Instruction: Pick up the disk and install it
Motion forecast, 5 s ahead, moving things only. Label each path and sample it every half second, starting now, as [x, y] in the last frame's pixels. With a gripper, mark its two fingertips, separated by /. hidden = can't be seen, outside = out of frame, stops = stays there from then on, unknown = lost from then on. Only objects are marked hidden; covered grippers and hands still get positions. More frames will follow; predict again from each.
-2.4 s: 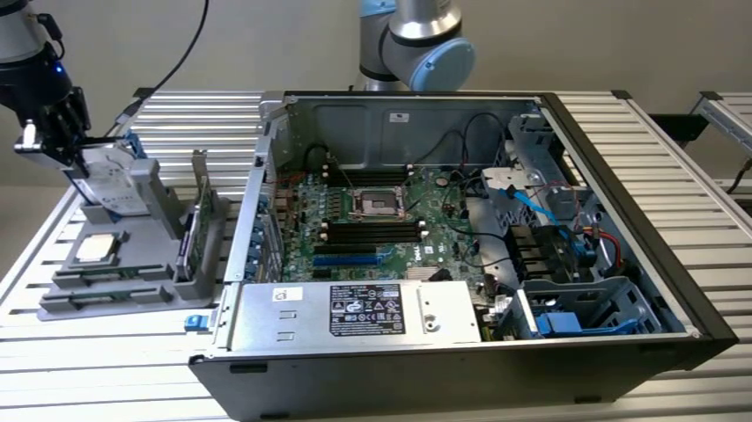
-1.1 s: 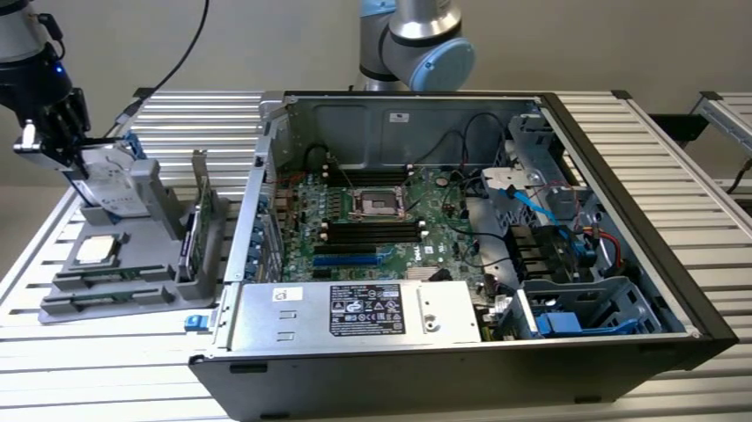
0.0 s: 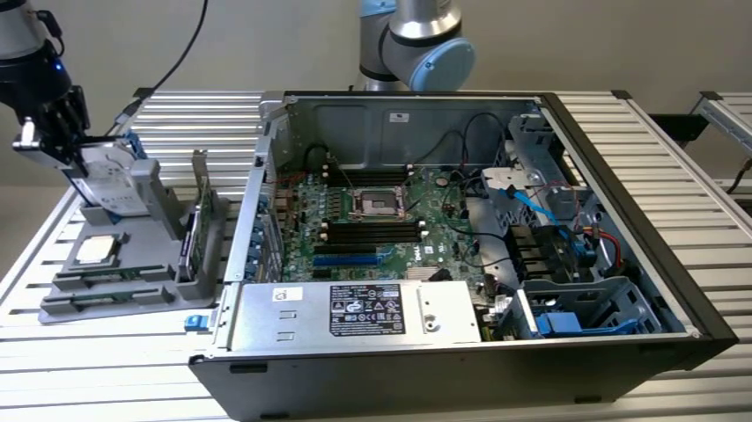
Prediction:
hard disk in blue caddy: [116, 181] [116, 179] [116, 177] [116, 175] [116, 173] [116, 170] [115, 168] [115, 165] [114, 162] stops
gripper: [86, 164]/[81, 175] [85, 163]/[80, 174] [85, 161]/[80, 172] [85, 159]/[80, 169] [85, 157]/[79, 167] [85, 154]/[79, 165] [84, 152]/[79, 162] [84, 149]/[79, 160] [84, 147]/[79, 157] stops

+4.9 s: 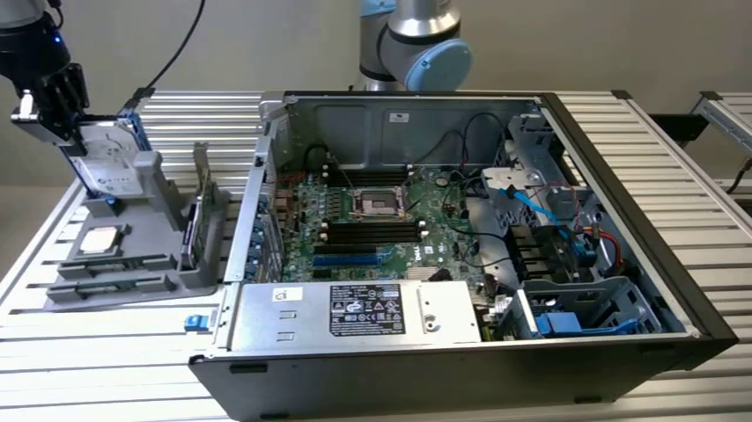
hard disk in blue caddy: [114, 158] [113, 156] [113, 154] [112, 152] [112, 149] [110, 144] [108, 140] [105, 133] [102, 126] [98, 114] [95, 101]
gripper: [85, 143]/[79, 154] [85, 141]/[80, 151] [85, 139]/[80, 149] [86, 137]/[80, 147] [85, 134]/[79, 144] [84, 130]/[78, 140] [82, 125]/[76, 134] [78, 118]/[72, 127] [75, 110]/[68, 120] [70, 100]/[63, 109] [68, 85]/[61, 94]

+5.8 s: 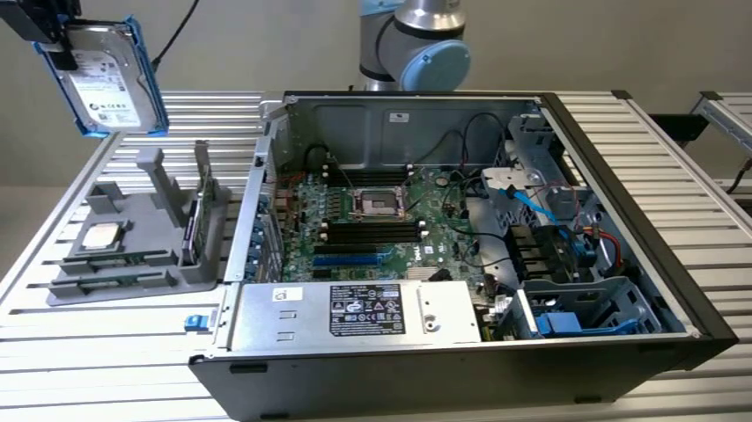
hard disk in blue caddy: [101, 76] [113, 66] [125, 56] [137, 47] [153, 41] [174, 34] [190, 29] [204, 26] [218, 23] [235, 21] [250, 20]
gripper: [75, 61]/[68, 69] [85, 47]/[78, 55] [96, 34]/[89, 42] [110, 24]/[103, 32] [127, 18]/[121, 25] [144, 12]/[139, 19] [160, 4]/[156, 12] outside/[170, 6] outside/[187, 4] outside/[203, 2] outside/[218, 1]

